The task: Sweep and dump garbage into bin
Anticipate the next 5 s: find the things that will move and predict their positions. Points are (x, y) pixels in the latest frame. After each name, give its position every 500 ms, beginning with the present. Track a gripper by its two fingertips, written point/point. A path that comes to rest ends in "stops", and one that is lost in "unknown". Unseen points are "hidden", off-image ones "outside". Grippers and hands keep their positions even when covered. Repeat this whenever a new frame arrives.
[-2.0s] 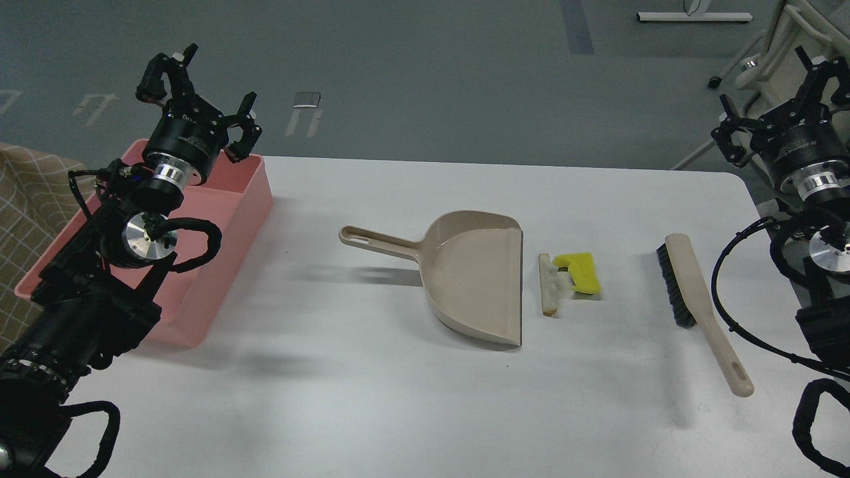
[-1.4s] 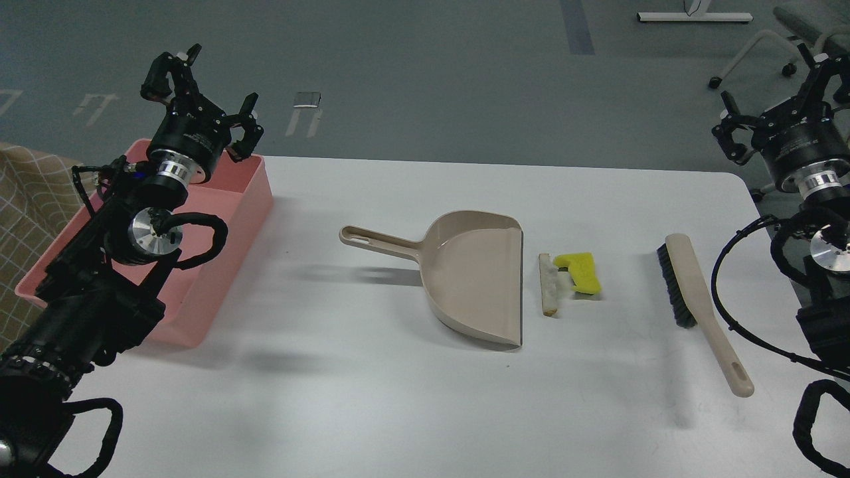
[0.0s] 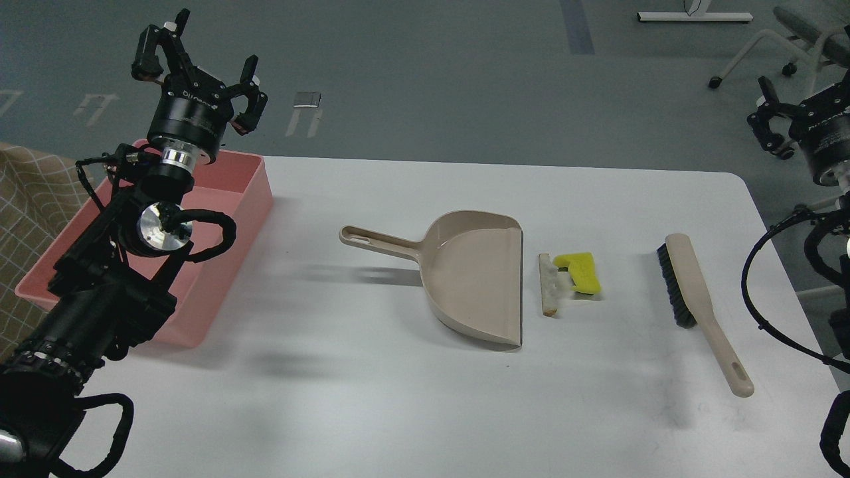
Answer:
beige dustpan: (458, 272) (458, 272) (458, 272) (458, 272) (458, 272) (458, 272) (460, 271) (462, 269) (471, 252) (480, 234) (476, 239)
robot's left gripper: (186, 15)/(249, 57) (239, 23)/(297, 77) (318, 130)/(346, 182) (353, 219)/(360, 257) (344, 222)/(348, 256) (348, 208)/(352, 237) (352, 206)/(356, 237) (360, 205)/(364, 226) (361, 208)/(362, 211) stops
robot's right gripper: outside/(770, 74) outside/(794, 81) outside/(828, 119) outside outside outside outside outside outside outside outside

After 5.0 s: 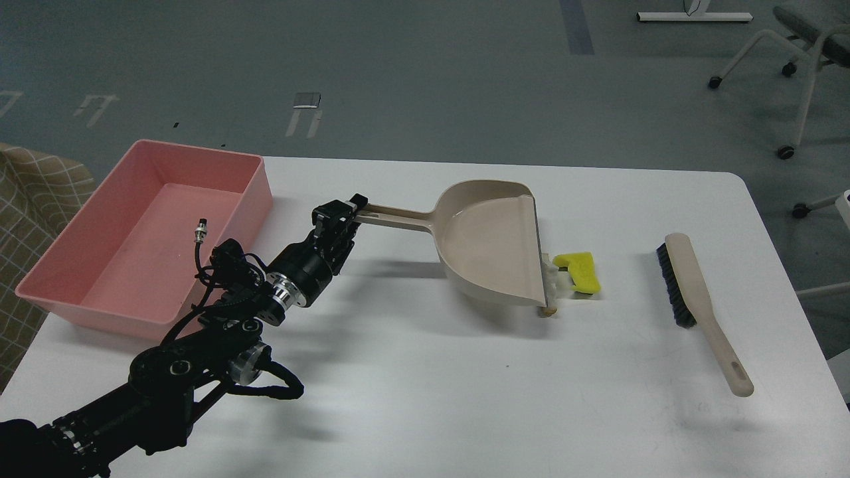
beige dustpan: (475, 239) (458, 243) (465, 262) (465, 266) (464, 267) (460, 267) (456, 274) (454, 275) (454, 248) (403, 182) (228, 84)
beige hand brush: (700, 307) (700, 307) (700, 307) (700, 307) (700, 306) (690, 303) (615, 303) (531, 288) (621, 231) (700, 246) (718, 279)
yellow sponge piece: (578, 272) (578, 272) (578, 272) (578, 272) (578, 272) (575, 272) (552, 270) (476, 271) (472, 243) (413, 179) (217, 91)
white bread piece: (552, 284) (552, 284) (552, 284) (552, 284) (552, 284) (551, 284) (534, 286) (477, 298) (466, 274) (417, 208) (248, 114)
robot's left gripper: (361, 205)/(361, 205) (346, 205)/(346, 205) (355, 215)/(355, 215) (356, 219)/(356, 219) (355, 220)/(355, 220) (353, 220)/(353, 220) (351, 231)/(351, 231) (350, 234)/(350, 234) (344, 222)/(344, 222) (298, 168)/(298, 168) (69, 105)/(69, 105)
robot's right gripper: outside (840, 187)/outside (730, 288)/(774, 298) (688, 314)/(730, 323) (701, 327)/(712, 330) (696, 325)/(698, 326) (614, 331)/(616, 331) (531, 312)/(533, 312) (622, 238)/(628, 239) (711, 283)/(716, 286) (715, 297)/(720, 300)

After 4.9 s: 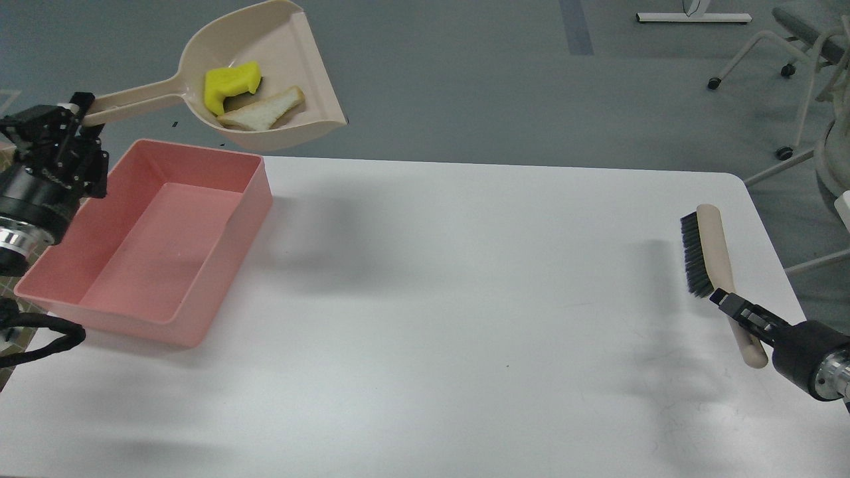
beige dustpan: (243, 80) (95, 125) (78, 191) (91, 174) (98, 153) (148, 77) (329, 107) (463, 239) (461, 242) (470, 248) (478, 254)
beige hand brush: (720, 279) (697, 280) (680, 270) (668, 262) (671, 262) (688, 256) (734, 261) (737, 289) (735, 291) (727, 291) (719, 291)
yellow sponge piece: (231, 86) (88, 131) (84, 192) (160, 187) (205, 197) (231, 202) stops
white bread piece: (262, 110) (126, 151) (96, 227) (113, 213) (153, 275) (181, 308) (181, 308) hidden hidden hidden (181, 308)
robot's left gripper: (92, 104)/(92, 104) outside outside outside outside outside (219, 23)/(219, 23) (361, 160)/(361, 160) (348, 191)/(348, 191) (341, 198)/(341, 198) (365, 211)/(365, 211)
robot's right gripper: (716, 296)/(721, 299) (692, 297)/(697, 301) (678, 287)/(682, 291) (664, 276)/(667, 281) (668, 277)/(671, 282) (679, 270)/(683, 274) (726, 280)/(731, 283) (734, 307)/(739, 311) (732, 309)/(738, 313) (749, 307)/(755, 310) (715, 309)/(721, 312)

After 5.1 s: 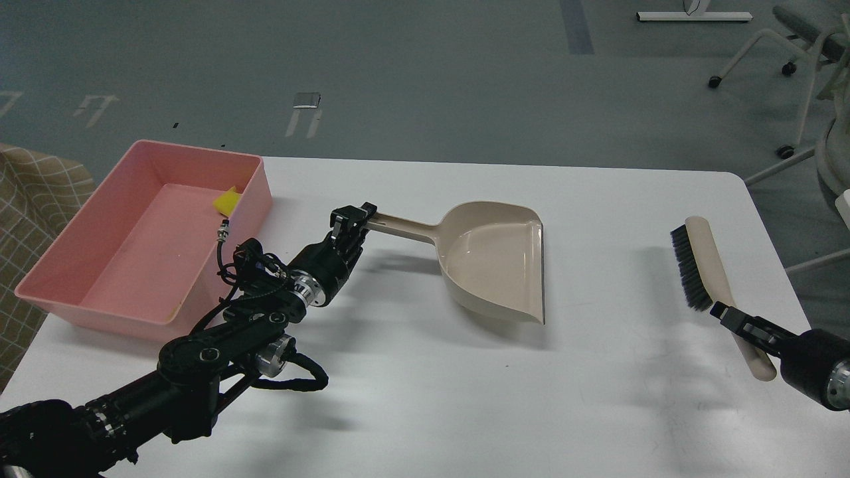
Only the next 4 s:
beige dustpan: (479, 255) (483, 264) (484, 271) stops
beige hand brush: (717, 291) (713, 296) (710, 298) (708, 299) (699, 310) (692, 315) stops
robot's left gripper: (370, 212)/(370, 212) (378, 214)/(378, 215) (385, 207)/(381, 223) (379, 200)/(373, 227) (362, 195)/(355, 224) (355, 183)/(348, 214) (324, 151)/(324, 188) (214, 32)/(257, 81) outside/(153, 31)
robot's right gripper: (715, 310)/(721, 313) (709, 314)/(719, 320) (703, 318)/(723, 329) (696, 309)/(735, 333) (696, 316)/(736, 340) (703, 300)/(743, 324) (782, 159)/(809, 194) outside/(804, 54) outside/(713, 34)

